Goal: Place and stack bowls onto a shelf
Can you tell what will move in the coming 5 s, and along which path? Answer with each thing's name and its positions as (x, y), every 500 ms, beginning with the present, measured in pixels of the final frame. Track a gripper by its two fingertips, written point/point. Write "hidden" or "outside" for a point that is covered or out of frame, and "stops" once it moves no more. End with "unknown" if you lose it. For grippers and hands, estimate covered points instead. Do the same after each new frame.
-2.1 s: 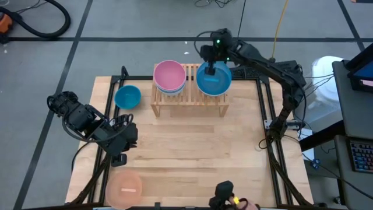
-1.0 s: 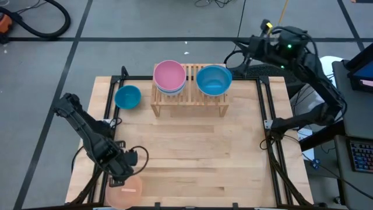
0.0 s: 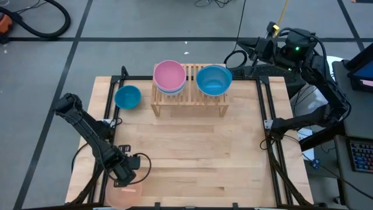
translucent pink bowl: (124, 190) (124, 190) (124, 191) (124, 191) (124, 191) (124, 191) (126, 191) (130, 191) (133, 192) (151, 169) (171, 141)
robot's left gripper: (128, 169)/(128, 171) (127, 170)/(126, 173) (126, 173)/(126, 175) (126, 171)/(125, 173) (126, 171)/(126, 173) (129, 170)/(129, 173) (129, 172)/(129, 174) (129, 171)/(129, 173) (133, 174)/(133, 175) (140, 175)/(140, 175) (162, 127)/(163, 127)
robot's right gripper: (237, 42)/(237, 42) (237, 42)/(237, 42) (237, 42)/(237, 42) (237, 42)/(237, 42) (237, 43)/(237, 43) (237, 43)/(237, 43) (237, 43)/(237, 43) (237, 43)/(237, 43) (237, 43)/(237, 43) (241, 43)/(241, 43) (258, 41)/(258, 41)

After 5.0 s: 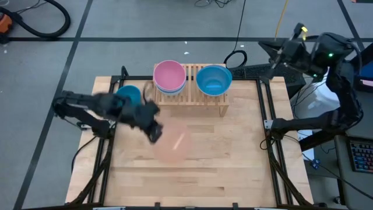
translucent pink bowl: (171, 141) (183, 102) (197, 69) (210, 67) (210, 70) (209, 73) (210, 74) stops
robot's left gripper: (162, 127)/(163, 127) (176, 76)/(176, 76) (189, 55)/(189, 55) (206, 56)/(206, 56) (200, 58)/(200, 58) (201, 60)/(202, 61) (205, 58)/(206, 60) (204, 58)/(205, 60) (205, 58)/(205, 59) (206, 58)/(208, 60) (206, 60)/(208, 63)
robot's right gripper: (258, 41)/(258, 41) (256, 45)/(256, 45) (254, 45)/(254, 45) (257, 49)/(257, 49) (254, 54)/(254, 54) (254, 54)/(254, 54) (254, 54)/(254, 54) (254, 51)/(254, 51) stops

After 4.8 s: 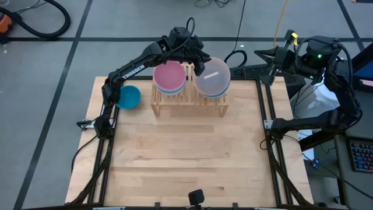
robot's left gripper: (209, 56)/(210, 59) (205, 56)/(207, 59) (181, 54)/(182, 58) (159, 54)/(160, 58) (156, 57)/(158, 61) (156, 58)/(158, 61) (156, 57)/(158, 61) (152, 62)/(154, 65) (142, 59)/(145, 61) (133, 71)/(137, 71) (129, 81)/(132, 80)
robot's right gripper: (254, 51)/(254, 51) (253, 50)/(253, 50) (225, 57)/(225, 57) (205, 59)/(205, 59) (198, 65)/(198, 65) (209, 58)/(209, 58) (215, 80)/(215, 80) (215, 79)/(215, 79) (230, 71)/(230, 71) stops

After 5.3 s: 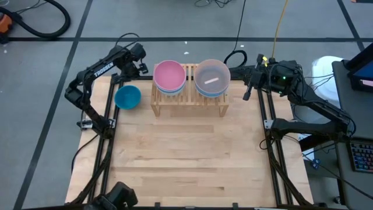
small teal bowl: (128, 97) (128, 97) (128, 97) (127, 96) (125, 95) (124, 94) (121, 91) (119, 90) (124, 97) (130, 104) (143, 120)
robot's left gripper: (131, 81)/(134, 80) (132, 86)/(134, 84) (132, 85)/(134, 84) (133, 86)/(135, 85) (134, 90)/(136, 88) (135, 90)/(137, 90) (135, 90)/(136, 90) (129, 84)/(130, 84) (125, 83)/(126, 83) (131, 106)/(132, 107) (141, 126)/(141, 127)
robot's right gripper: (232, 71)/(232, 71) (236, 70)/(236, 70) (236, 70)/(236, 70) (236, 70)/(236, 70) (236, 69)/(236, 69) (236, 69)/(236, 69) (236, 69)/(236, 69) (238, 65)/(238, 65) (239, 64)/(239, 64) (239, 64)/(239, 64) (228, 79)/(228, 79)

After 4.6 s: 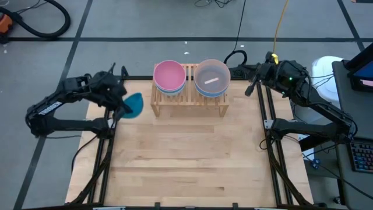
small teal bowl: (131, 106) (146, 123) (173, 136) (184, 143) (186, 144) (184, 149) (183, 150) (185, 146) (186, 140) (194, 120) (203, 98)
robot's left gripper: (132, 111)/(133, 111) (144, 130)/(144, 131) (169, 143)/(169, 144) (181, 149)/(181, 150) (182, 150)/(182, 151) (181, 151)/(181, 152) (181, 151)/(181, 152) (184, 147)/(183, 147) (185, 145)/(185, 146) (191, 136)/(190, 139) (180, 136)/(178, 140)
robot's right gripper: (239, 64)/(239, 64) (223, 84)/(223, 84) (209, 114)/(209, 114) (206, 130)/(205, 127) (200, 138)/(197, 133) (197, 141)/(195, 138) (195, 144)/(193, 142) (196, 145)/(192, 141) (195, 143)/(195, 143) (195, 142)/(195, 142) (199, 123)/(199, 123)

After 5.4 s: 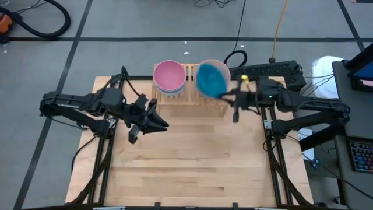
robot's left gripper: (169, 126)/(167, 130) (169, 122)/(167, 126) (169, 122)/(167, 126) (169, 123)/(167, 127) (168, 125)/(167, 128) (168, 125)/(167, 128) (168, 125)/(167, 128) (168, 126)/(166, 129) (168, 126)/(166, 130) (168, 126)/(166, 130) (163, 118)/(163, 122)
robot's right gripper: (214, 97)/(214, 97) (220, 91)/(220, 91) (211, 96)/(211, 95) (209, 93)/(210, 87) (206, 93)/(207, 87) (203, 96)/(203, 96) (199, 93)/(199, 93) (214, 71)/(214, 71) (214, 61)/(214, 61) (212, 58)/(212, 58) (237, 64)/(237, 64)

